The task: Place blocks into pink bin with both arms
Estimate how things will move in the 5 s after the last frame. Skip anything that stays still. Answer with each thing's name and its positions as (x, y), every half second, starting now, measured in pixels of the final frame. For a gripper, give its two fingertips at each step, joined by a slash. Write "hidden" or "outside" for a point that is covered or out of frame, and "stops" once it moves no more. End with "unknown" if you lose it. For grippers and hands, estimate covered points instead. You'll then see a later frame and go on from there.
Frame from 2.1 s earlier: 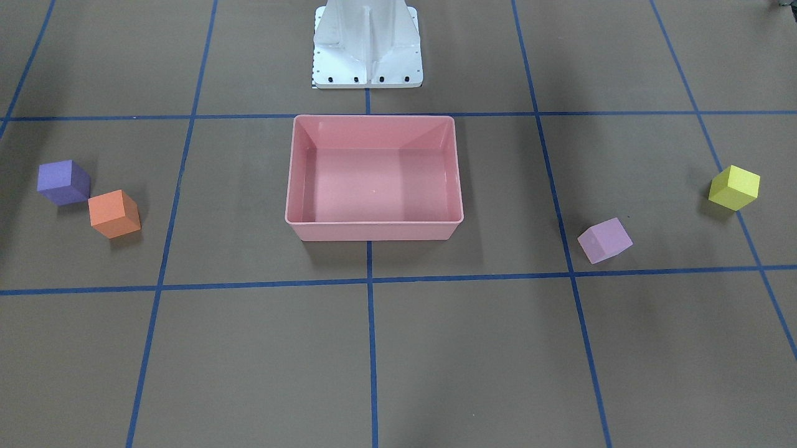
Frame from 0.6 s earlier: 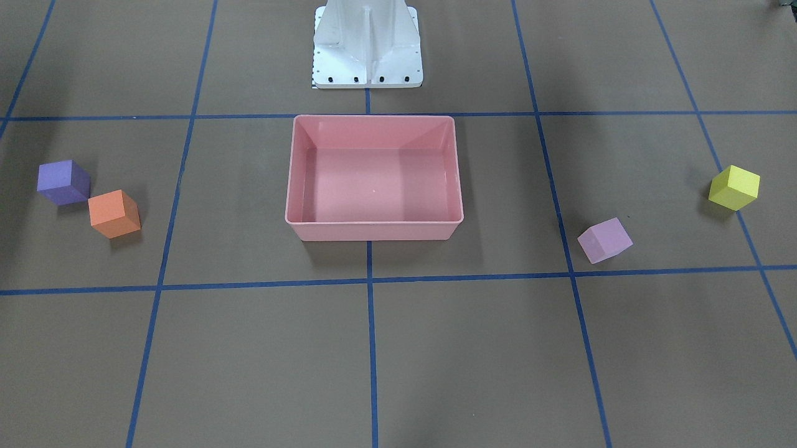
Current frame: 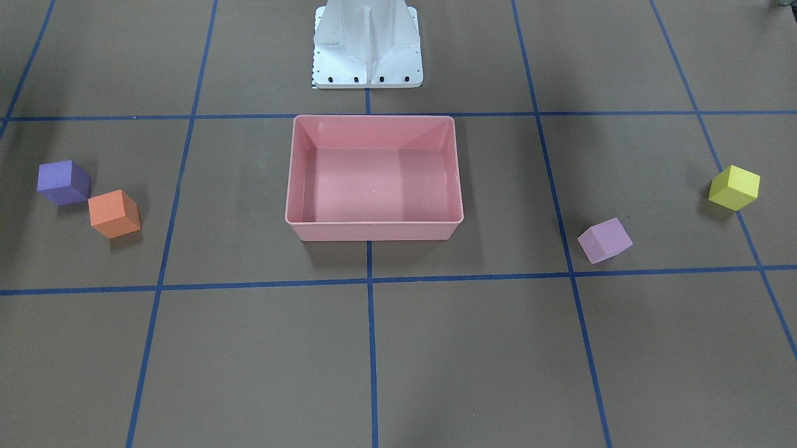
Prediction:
yellow block: (733, 188) (733, 188) (733, 188) (733, 188) (733, 188) (733, 188) (733, 188) (733, 189) (733, 189) (718, 194) (691, 202)
robot's left gripper: outside outside outside/(771, 158) (785, 179)/(742, 162) (773, 180)/(731, 163) (775, 183)/(733, 168) (768, 184)/(727, 169) (761, 188)/(720, 173) (750, 195)/(712, 180) (740, 198)/(711, 185) (719, 214)/(693, 200)

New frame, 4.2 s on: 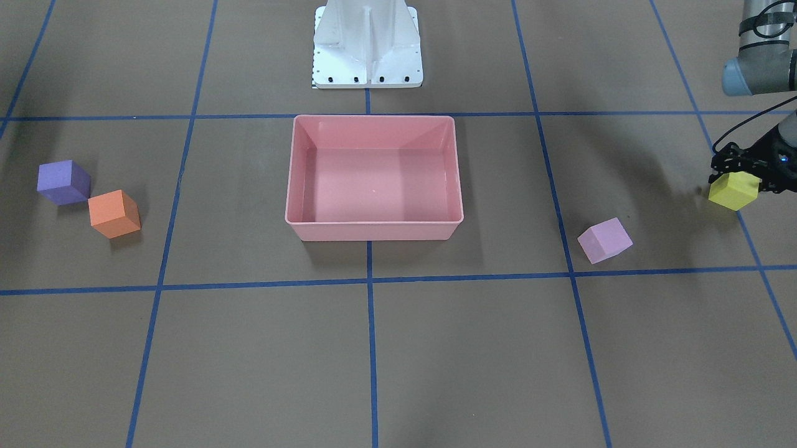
yellow block: (733, 189) (706, 198) (679, 206) (631, 208) (499, 181) (391, 164) (373, 178) (355, 192) stops
orange block: (115, 213) (115, 213) (115, 213) (115, 213) (115, 213) (115, 213) (115, 213) (115, 213) (127, 209) (140, 204) (153, 200)
robot's left gripper: (747, 197)/(711, 181) (733, 203)/(707, 190) (706, 225)/(679, 212) (640, 214)/(609, 202) (482, 182)/(450, 175) (412, 159)/(370, 153) (492, 168)/(443, 154) (584, 186)/(532, 169) (587, 186)/(535, 169) (587, 186)/(536, 169) (635, 196)/(580, 178)
robot's right gripper: outside outside outside outside outside outside (84, 199)/(31, 213) (125, 202)/(76, 214) (136, 208)/(88, 220) (145, 216)/(111, 223) (169, 204)/(135, 210)

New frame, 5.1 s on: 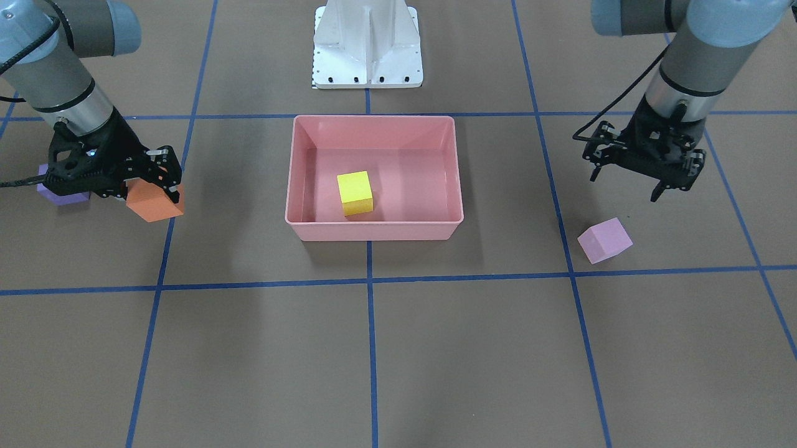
orange block: (154, 199) (237, 178) (319, 158) (376, 170) (396, 204) stops
light pink block: (605, 240) (605, 240) (605, 240) (605, 240) (605, 240) (605, 240) (605, 240) (605, 240) (595, 233) (585, 225) (575, 217)
robot's left gripper: (645, 197)/(590, 179) (684, 223)/(634, 201) (691, 240)/(644, 218) (685, 242)/(637, 221) (674, 243)/(626, 221) (646, 242)/(603, 215) (644, 247)/(606, 216) (633, 255)/(599, 225) (631, 260)/(598, 230) (618, 254)/(595, 232) (595, 229)/(571, 210)
robot's right gripper: (174, 202)/(140, 208) (247, 173)/(212, 175) (334, 154)/(301, 152) (397, 152)/(365, 148) (403, 150)/(354, 145) (353, 166)/(297, 166) (282, 185)/(222, 191) (240, 199)/(179, 208) (231, 201)/(171, 210) (220, 204)/(160, 215) (155, 212)/(91, 227)

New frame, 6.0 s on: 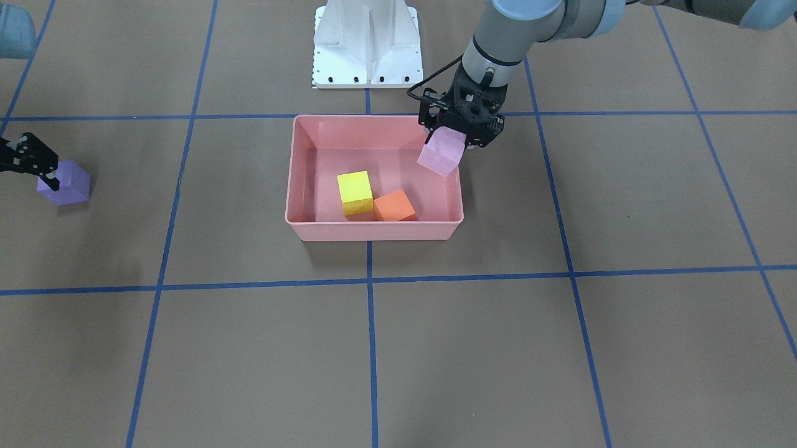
light pink block: (442, 151) (431, 167) (427, 173) stops
purple block: (64, 182) (64, 182) (64, 182) (64, 182) (64, 182) (64, 182) (70, 181) (89, 179) (145, 179) (223, 170) (304, 142)
robot's left gripper: (458, 155)/(430, 144) (452, 135)/(409, 120) (522, 152)/(475, 135) (539, 158)/(490, 141) (539, 158)/(490, 140) (539, 158)/(491, 140) (540, 158)/(491, 140) (554, 160)/(505, 141) (714, 173)/(657, 150) outside outside
robot's right gripper: (56, 189)/outside (43, 168)/outside (57, 163)/(4, 173) (73, 166)/(24, 175) (71, 168)/(23, 177) (83, 171)/(36, 180) (92, 179)/(49, 189) (109, 180)/(80, 189) (153, 180)/(123, 188) (249, 175)/(215, 178) (331, 144)/(299, 143)

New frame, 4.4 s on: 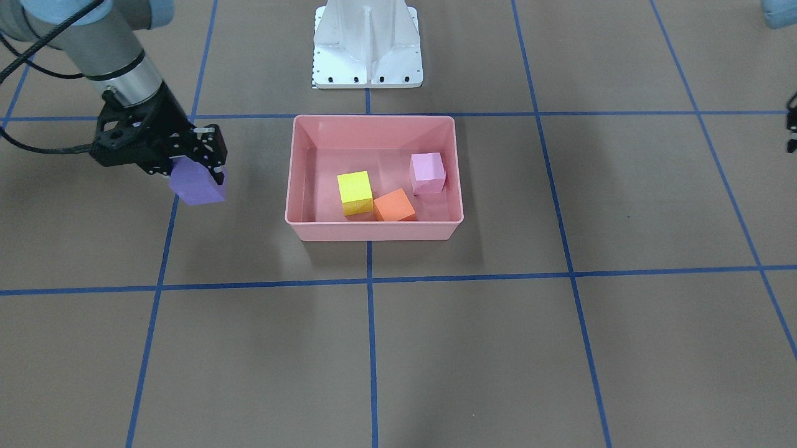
purple block: (197, 180) (290, 145) (319, 148) (338, 157) stops
robot's left gripper: outside/(793, 150) outside outside outside outside outside outside outside stops
robot's right gripper: (221, 182)/(188, 187) (313, 152)/(280, 152) (350, 132)/(316, 129) (346, 132)/(298, 130) (268, 161)/(211, 165) (133, 187)/(66, 197) (24, 184)/outside outside outside outside outside

